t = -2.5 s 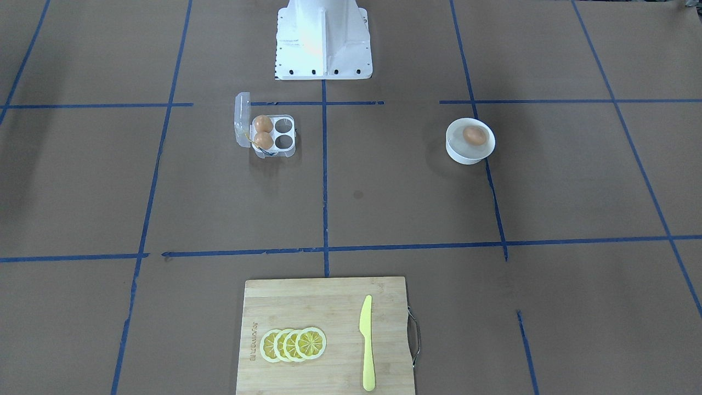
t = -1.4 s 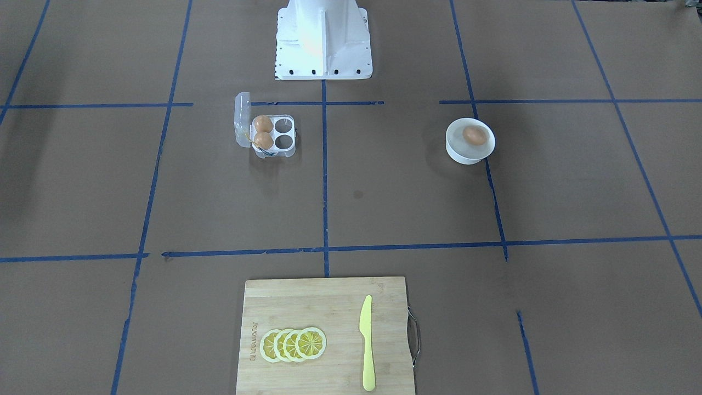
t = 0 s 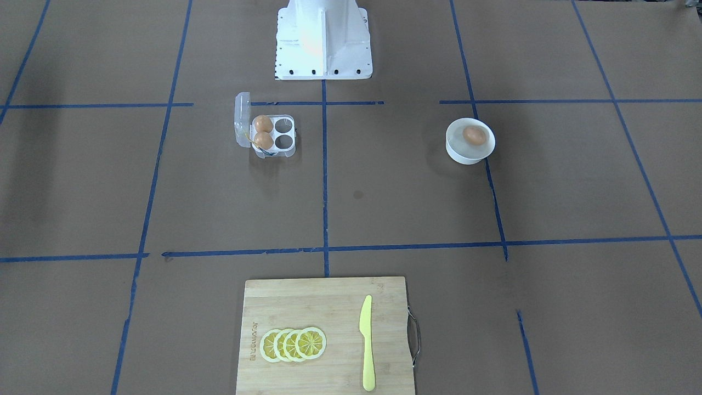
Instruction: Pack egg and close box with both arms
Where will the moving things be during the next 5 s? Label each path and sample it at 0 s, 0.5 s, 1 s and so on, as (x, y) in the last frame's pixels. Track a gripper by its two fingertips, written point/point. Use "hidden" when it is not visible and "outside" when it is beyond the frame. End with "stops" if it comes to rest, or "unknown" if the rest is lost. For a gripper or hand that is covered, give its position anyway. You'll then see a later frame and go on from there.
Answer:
robot's left gripper: outside (674, 162)/(626, 138) (553, 141)/(515, 123) (499, 129)/(468, 125) (485, 126)/(460, 129) (485, 129)/(461, 134) (485, 129)/(461, 135) (483, 130)/(460, 136) (479, 133)/(456, 138) stops

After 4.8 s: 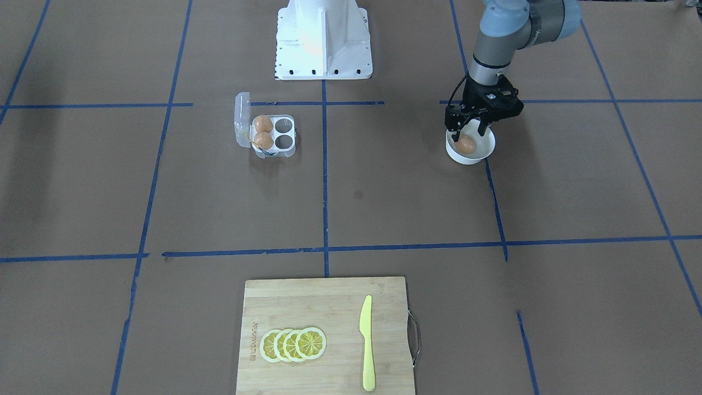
brown egg: (465, 144) (467, 143) (468, 142) (468, 139) (468, 135) (434, 131) (391, 130) (344, 131) (297, 122) (285, 123) (282, 127)
robot's left gripper: (479, 135)/(455, 140) (478, 138)/(454, 142) (477, 140)/(455, 144) (474, 141)/(458, 144) (477, 138)/(458, 137) (450, 131)/(430, 125) (403, 141)/(386, 127) (355, 143)/(344, 128) (299, 131)/(294, 117) (285, 130)/(280, 116) (281, 131)/(276, 118)

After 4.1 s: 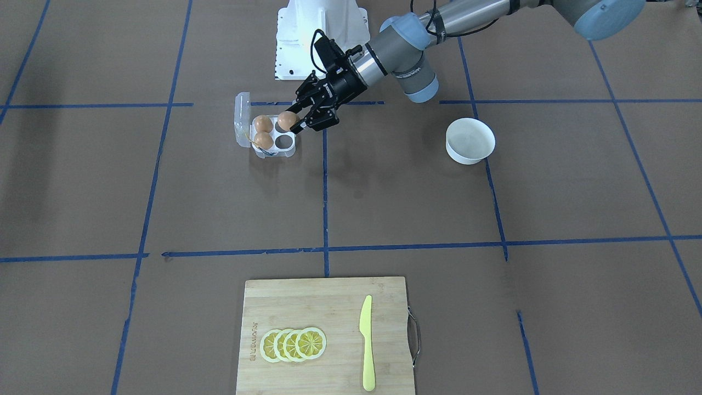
brown egg: (287, 120) (285, 124) (282, 128) (280, 132) (281, 135) stops
robot's left gripper: (292, 130)/(287, 116) (284, 130)/(279, 117) (281, 131)/(276, 118) (282, 133)/(275, 114) (287, 134)/(275, 107) (288, 135)/(275, 106) (333, 140)/(310, 110) (488, 170)/(442, 146) (648, 187)/(591, 177) outside outside

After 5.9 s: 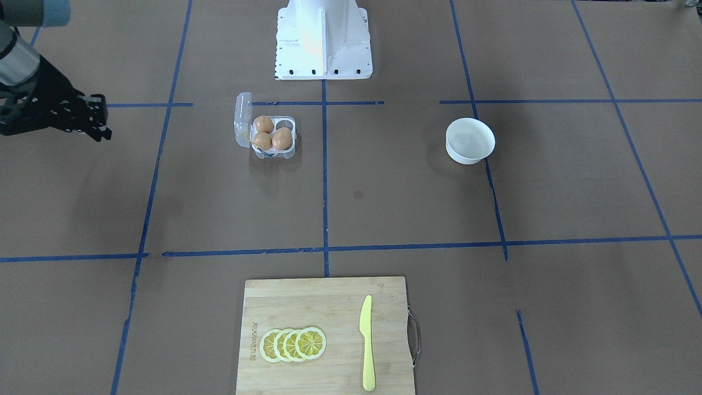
robot's right gripper: (108, 133)/(99, 135) (208, 129)/(200, 131) (255, 120)/(248, 121) (246, 126)/(239, 127) (171, 153)/(163, 154) (20, 170)/(9, 172) outside outside outside stops

